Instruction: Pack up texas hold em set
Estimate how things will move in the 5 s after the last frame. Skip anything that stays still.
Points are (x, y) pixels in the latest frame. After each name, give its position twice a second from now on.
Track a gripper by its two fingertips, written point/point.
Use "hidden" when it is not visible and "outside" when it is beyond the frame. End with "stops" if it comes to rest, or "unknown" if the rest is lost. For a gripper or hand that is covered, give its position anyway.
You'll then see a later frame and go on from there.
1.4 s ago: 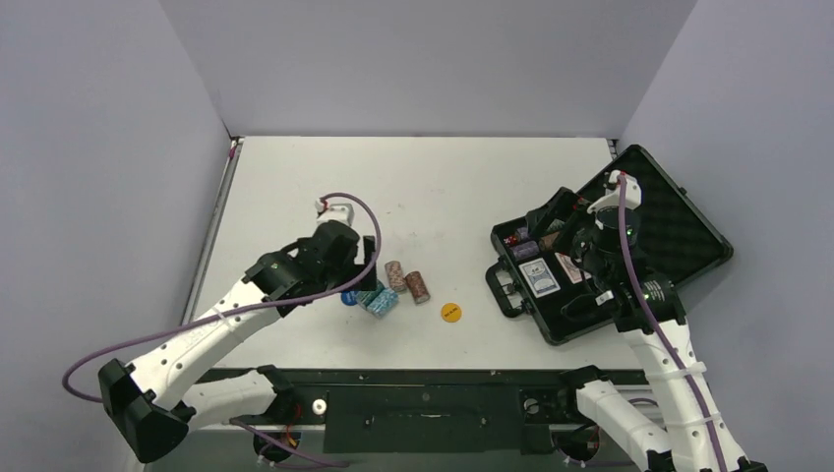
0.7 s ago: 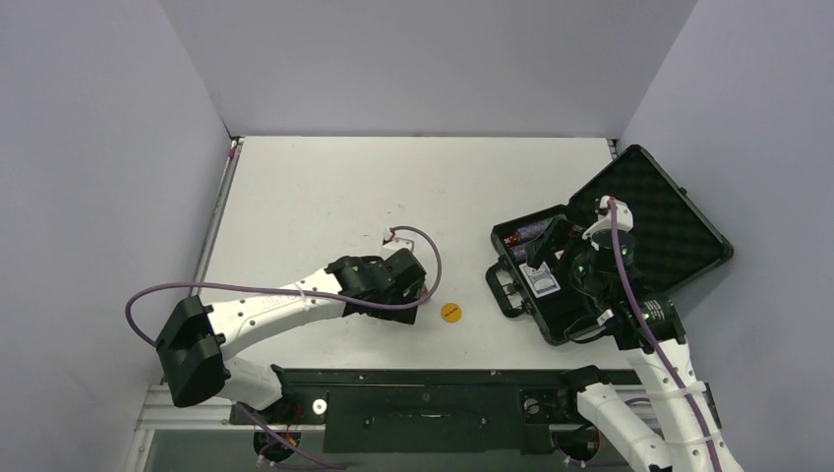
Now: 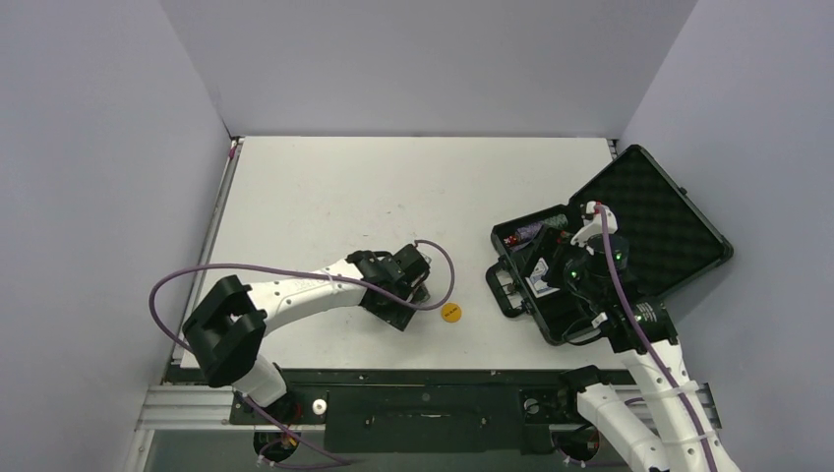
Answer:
light blue chip stack: hidden hidden hidden (386, 305) (387, 305) (389, 305) (391, 305) (447, 284) (461, 274) (478, 261) (483, 257)
brown chip stack: (417, 287) (426, 284) (435, 281) (445, 278) (457, 275) (468, 272) (474, 270) (474, 270) hidden hidden hidden
left gripper: (369, 305)/(404, 325) (371, 303)/(402, 321) (373, 300)/(399, 317) (375, 299)/(397, 314) (375, 299)/(397, 314) (377, 300)/(399, 315) (388, 300)/(408, 312) (418, 294)/(437, 302) (454, 279)/(466, 288) (477, 265)/(485, 276) (482, 260)/(491, 270)
right gripper: (523, 272)/(547, 229) (523, 274)/(548, 231) (523, 276)/(548, 233) (524, 278)/(549, 235) (524, 278)/(549, 235) (526, 277)/(553, 233) (528, 275)/(559, 231) (520, 261)/(553, 234) (509, 246)/(538, 239) (503, 239)/(527, 237) (494, 238)/(515, 237)

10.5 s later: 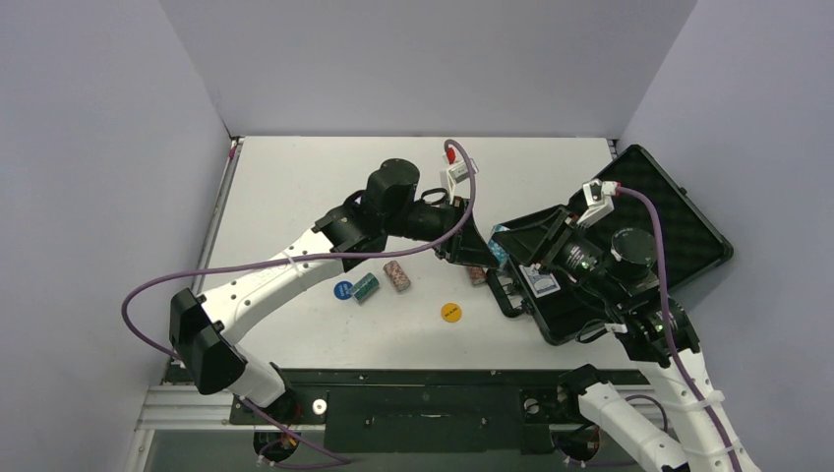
light blue chip stack: (499, 249) (499, 250) (521, 245) (557, 269) (567, 287) (570, 302) (573, 307) (564, 303) (558, 301) stops
left gripper: (491, 257)/(499, 267) (491, 253)/(500, 263) (449, 231)/(456, 239) (317, 215)/(353, 228) (271, 248)/(334, 245) (254, 249)/(323, 241) (244, 249)/(316, 240) stops
right gripper: (491, 237)/(507, 233) (491, 240)/(507, 235) (516, 234)/(531, 232) (558, 255)/(570, 273) (566, 273)/(578, 289) (568, 287)/(582, 305) (571, 291)/(585, 309) (563, 287)/(576, 307) (558, 286)/(570, 306) stops

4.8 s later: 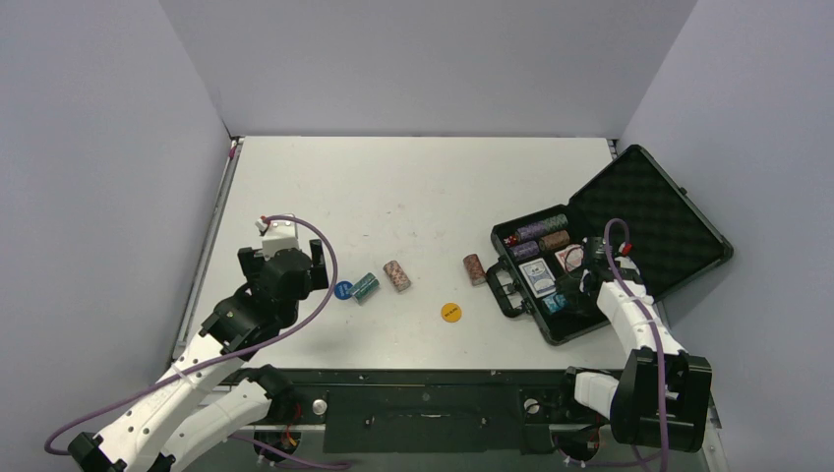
left gripper: (245, 249)/(317, 240) (246, 249)/(318, 240) (246, 250)/(318, 241) (246, 250)/(318, 241) (246, 250)/(318, 241) (248, 254)/(319, 246) (267, 247)/(335, 247) (289, 241)/(354, 246) (301, 237)/(362, 242) (315, 240)/(368, 244) (331, 265)/(373, 269)
right gripper: (556, 286)/(568, 306) (554, 286)/(566, 308) (552, 285)/(564, 308) (550, 284)/(563, 308) (546, 284)/(573, 318) (557, 265)/(577, 302) (550, 267)/(573, 296) (543, 274)/(569, 298) (541, 274)/(569, 295) stops

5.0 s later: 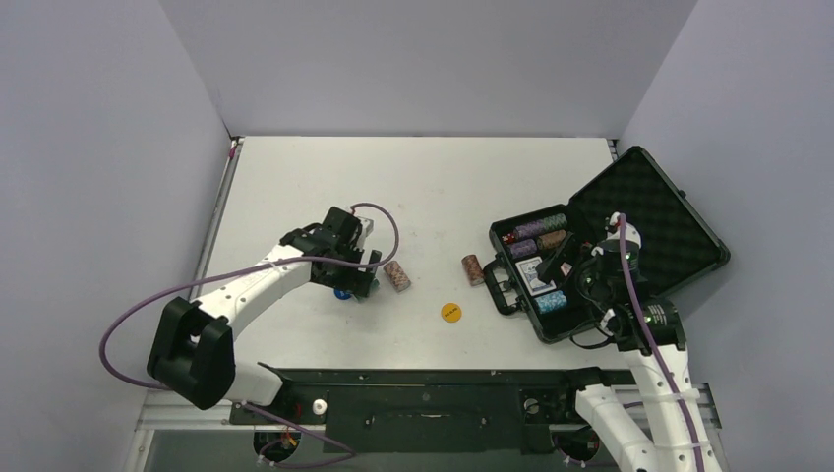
green chip stack: (365, 288) (365, 288) (365, 289) (368, 293) (371, 297) (371, 297) (370, 296) (370, 296) (370, 296) hidden (426, 284)
left gripper: (332, 267)/(374, 271) (337, 274)/(373, 282) (343, 282)/(374, 292) (351, 289)/(382, 296) (347, 292)/(390, 297) (349, 294)/(388, 300) (355, 297)/(384, 304) (357, 299)/(382, 305) (357, 296)/(383, 302) (366, 292)/(391, 297) (404, 294)/(423, 301)
right gripper: (541, 275)/(569, 291) (543, 283)/(569, 300) (545, 292)/(568, 310) (545, 300)/(567, 319) (544, 300)/(566, 319) (541, 295)/(565, 312) (537, 288)/(564, 302) (536, 286)/(564, 299) (534, 286)/(563, 298) (521, 281)/(550, 293) (501, 263)/(528, 266)

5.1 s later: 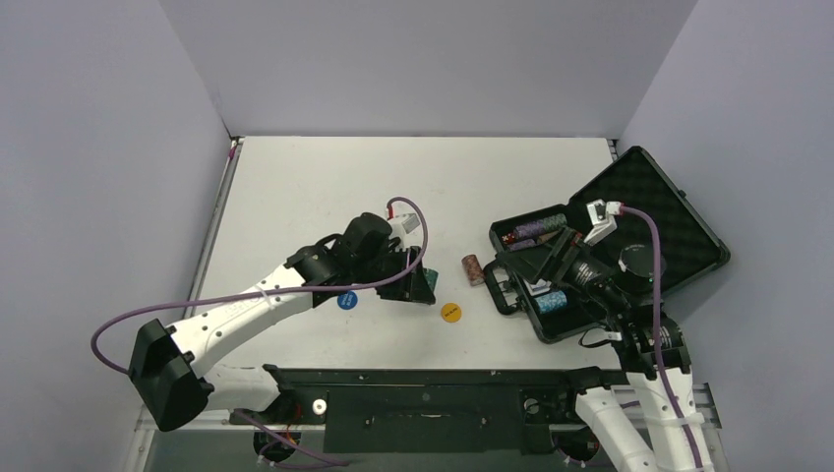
green chip stack: (426, 284) (445, 258) (461, 245) (467, 253) (468, 250) (467, 252) (470, 254) (475, 258) (483, 268) (496, 275) (523, 280)
left gripper: (417, 295)/(434, 303) (444, 270)/(456, 279) (460, 257)/(470, 268) (464, 263)/(474, 273) (464, 261)/(474, 271) (464, 263)/(474, 274) (467, 263)/(478, 273) (473, 264)/(483, 276) (473, 262)/(483, 274) (443, 256)/(453, 268) (364, 241)/(380, 266)
right gripper: (496, 257)/(523, 257) (509, 236)/(532, 239) (481, 239)/(500, 232) (459, 251)/(477, 243) (460, 248)/(478, 240) (463, 243)/(480, 238) (462, 241)/(479, 238) (465, 245)/(482, 243) (472, 254)/(489, 256) (487, 258)/(504, 268) (516, 263)/(533, 280)

